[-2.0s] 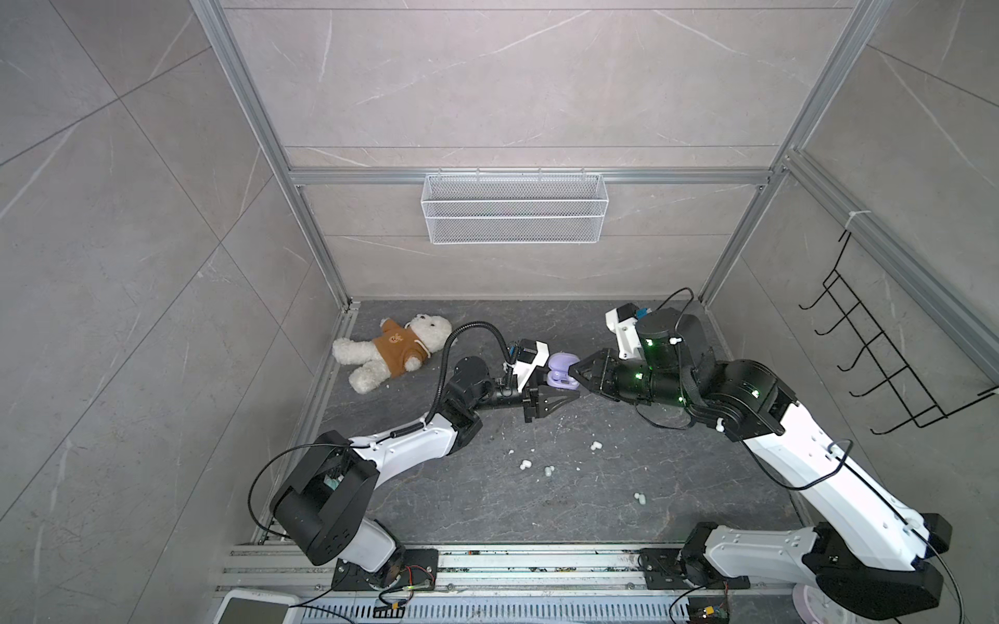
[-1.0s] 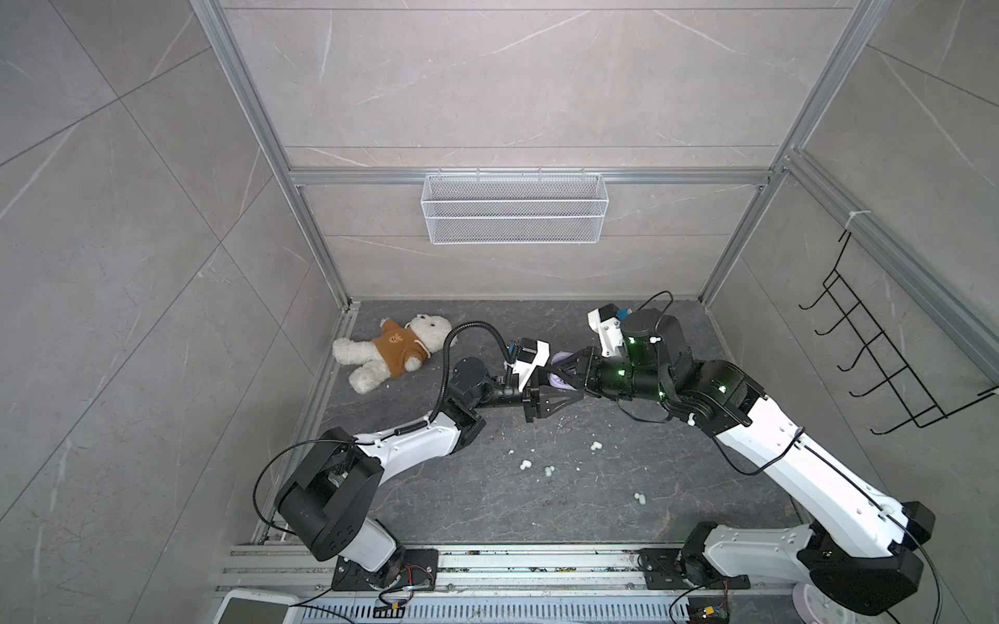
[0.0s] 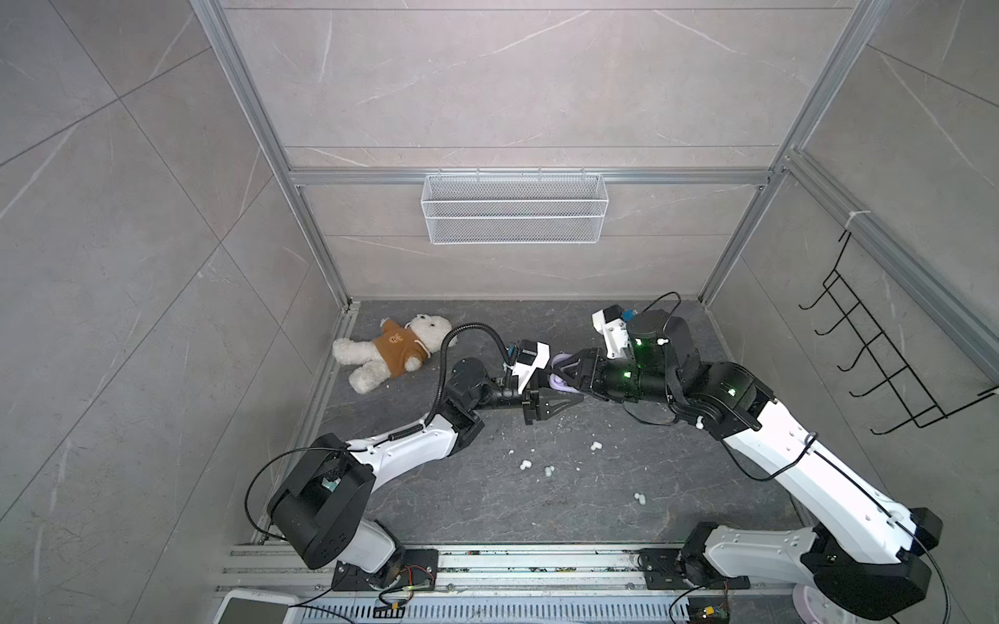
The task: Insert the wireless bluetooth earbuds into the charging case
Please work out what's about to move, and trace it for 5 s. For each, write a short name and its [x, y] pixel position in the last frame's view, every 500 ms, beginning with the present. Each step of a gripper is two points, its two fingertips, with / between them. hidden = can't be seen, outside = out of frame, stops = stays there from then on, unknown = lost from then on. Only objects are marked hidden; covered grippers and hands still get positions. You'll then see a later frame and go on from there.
purple charging case: [564, 373] [564, 374] [565, 378] [564, 384] [564, 389] [565, 395] [565, 398] [567, 401] [627, 417] [681, 447] [690, 461]
left gripper: [584, 398]/[576, 379] [582, 398]/[576, 381] [581, 402]/[574, 384] [581, 404]/[574, 385] [581, 407]/[574, 388] [581, 410]/[574, 390] [581, 412]/[574, 392] [581, 417]/[570, 382] [577, 416]/[561, 379] [568, 415]/[548, 378] [568, 415]/[546, 378]
right gripper: [551, 371]/[551, 367] [568, 357]/[568, 353] [559, 345]/[559, 340] [562, 385]/[564, 379] [571, 391]/[560, 380] [579, 396]/[557, 381] [579, 399]/[556, 387] [581, 401]/[557, 390] [641, 422]/[614, 407] [694, 457]/[671, 434] [703, 471]/[680, 446]

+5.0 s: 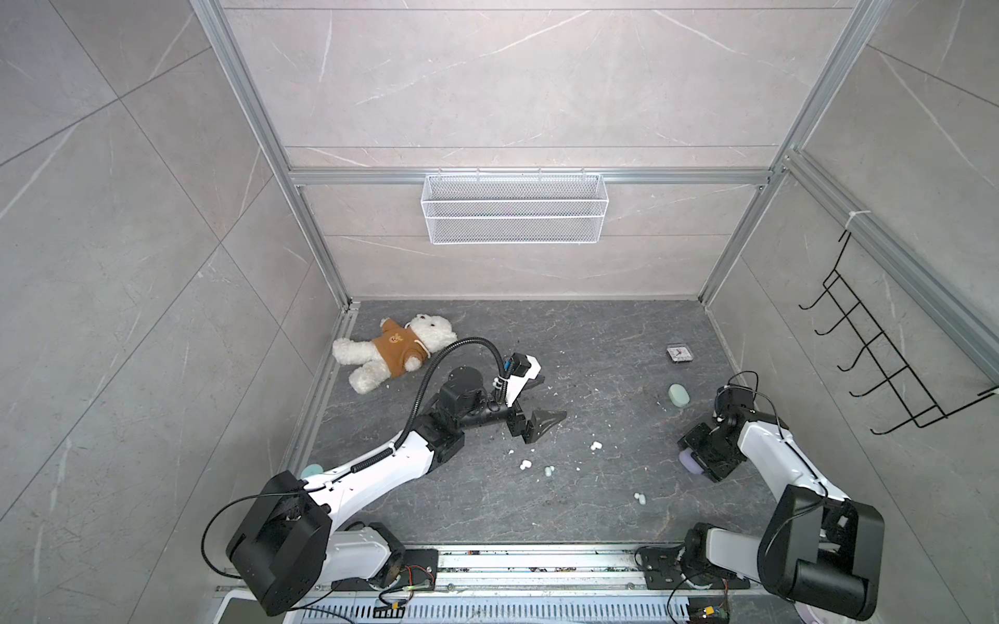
white charging case: hidden hidden [723, 417] [723, 417] [722, 417] [718, 418] [718, 418] [718, 418] [712, 419] [681, 416] [650, 414]
left gripper: [568, 415]/[546, 378] [564, 415]/[542, 379] [562, 415]/[540, 379] [560, 409]/[536, 375] [552, 399]/[524, 370] [551, 399]/[524, 370] [551, 399]/[524, 370] [551, 399]/[524, 370] [553, 401]/[527, 371] [566, 416]/[548, 381] [578, 431]/[568, 391]
right gripper: [702, 471]/[681, 446] [707, 474]/[675, 437] [732, 435]/[701, 393] [742, 422]/[714, 384] [736, 413]/[707, 376] [730, 413]/[701, 379] [739, 424]/[710, 389] [730, 432]/[706, 402] [723, 430]/[703, 405] [694, 426]/[669, 404] [664, 421]/[636, 403]

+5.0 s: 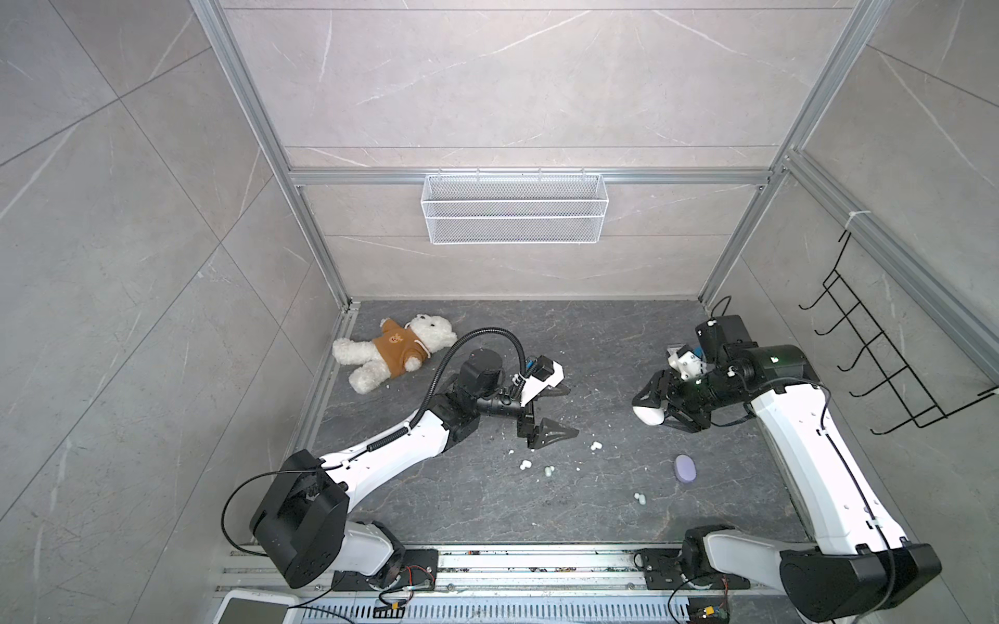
white charging case: [648, 413] [598, 416] [583, 413] [581, 412] [581, 413] [580, 413] stops
left gripper: [579, 432]/[570, 392] [592, 439]/[586, 396] [593, 436]/[588, 399] [593, 431]/[589, 405] stops
right gripper: [662, 421]/[634, 402] [612, 420]/[583, 407] [598, 414]/[568, 403] [596, 414]/[567, 403] [597, 415]/[566, 403] [598, 417]/[567, 402] [594, 420]/[573, 407] [590, 423]/[580, 412] [595, 430]/[581, 415] [603, 432]/[585, 413] [605, 425]/[593, 409]

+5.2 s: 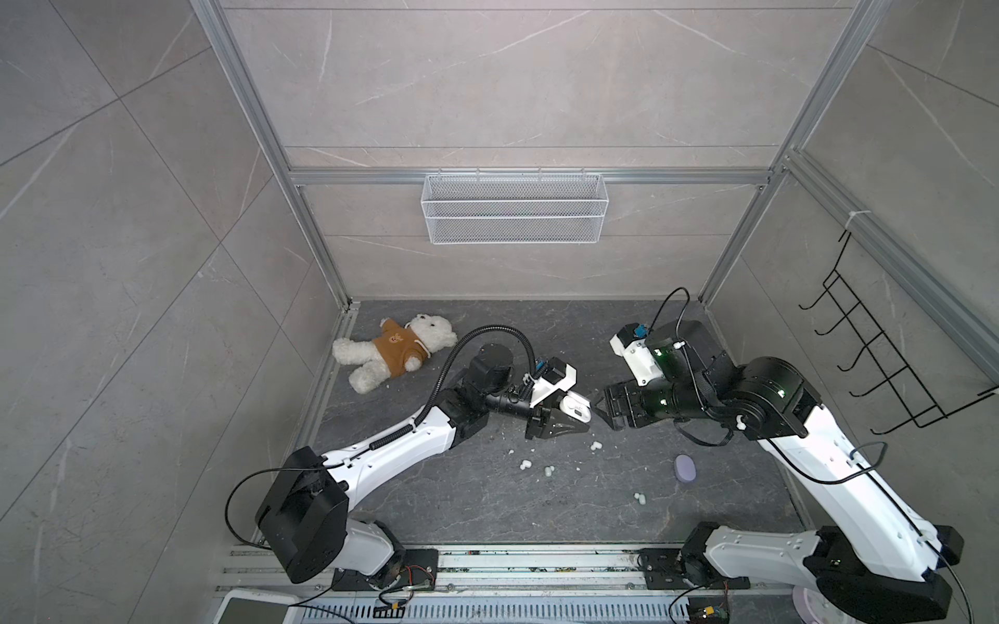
white charging case: [576, 407] [576, 409] [576, 407] [576, 405] [572, 406] [565, 410] [557, 411] [549, 408] stops
left gripper: [590, 429]/[585, 409] [590, 432]/[585, 412] [589, 431]/[585, 412] [589, 431]/[584, 412] [584, 433]/[580, 414] [577, 436]/[572, 418] [570, 437]/[565, 419] [563, 434]/[559, 416] stops
right gripper: [606, 424]/[593, 409] [599, 431]/[579, 413] [601, 425]/[583, 407] [602, 419]/[587, 400] [606, 428]/[591, 410] [612, 446]/[594, 430] [613, 457]/[592, 440] [608, 457]/[583, 438] [604, 455]/[579, 434] [602, 451]/[578, 429] [600, 448]/[576, 425]

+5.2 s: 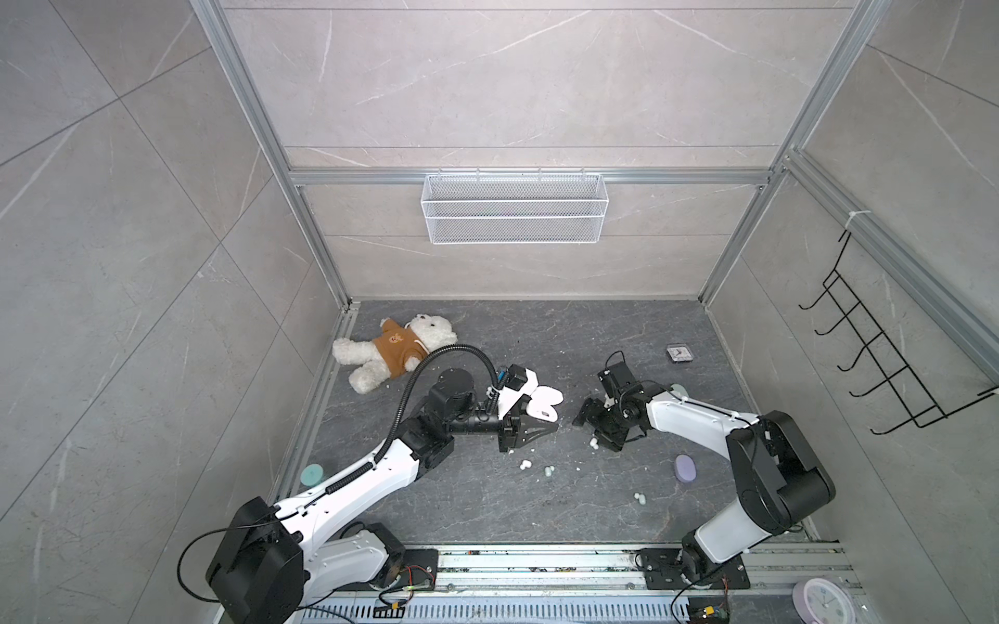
white charging case: [545, 404] [543, 402] [543, 402] [543, 402] [543, 402] [543, 402] [544, 402] [546, 399] [555, 387] [569, 368] [572, 365]
white earbud: [595, 443] [595, 443] [595, 443] [595, 443] [595, 443] [595, 444] [595, 443] [594, 434] [597, 414] [602, 386] [595, 379]
left gripper: [559, 427]/[553, 412] [557, 426]/[553, 410] [557, 426]/[553, 410] [557, 426]/[553, 410] [557, 426]/[553, 410] [557, 426]/[553, 410] [558, 425]/[553, 410] [561, 422]/[555, 407] [570, 411]/[564, 394] [583, 393]/[578, 376] [587, 390]/[582, 373]
right gripper: [599, 446]/[574, 423] [602, 440]/[577, 423] [602, 437]/[581, 430] [602, 436]/[584, 435] [601, 439]/[585, 439] [600, 441]/[587, 442] [598, 441]/[591, 441] [597, 433]/[589, 433] [598, 411]/[592, 409] [601, 381]/[597, 377] [594, 375]/[591, 370]

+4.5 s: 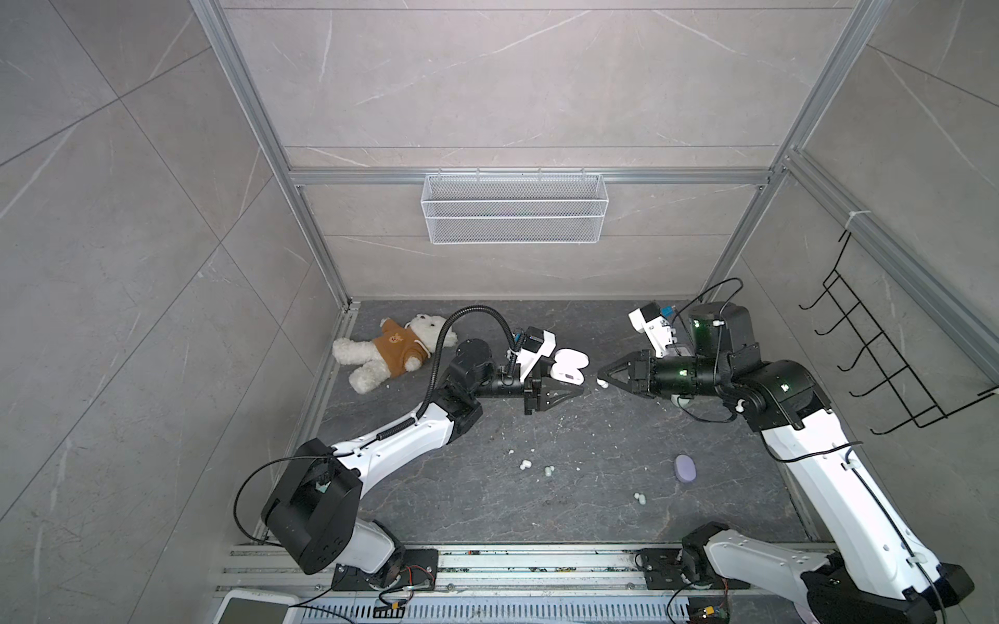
white earbud: [602, 384] [594, 379] [582, 373] [579, 373] stops
right gripper: [601, 379]/[598, 374] [593, 375]/[590, 370] [582, 370]/[581, 365] [579, 370]/[578, 363] [577, 370]/[577, 363] [576, 370]/[576, 363] stops

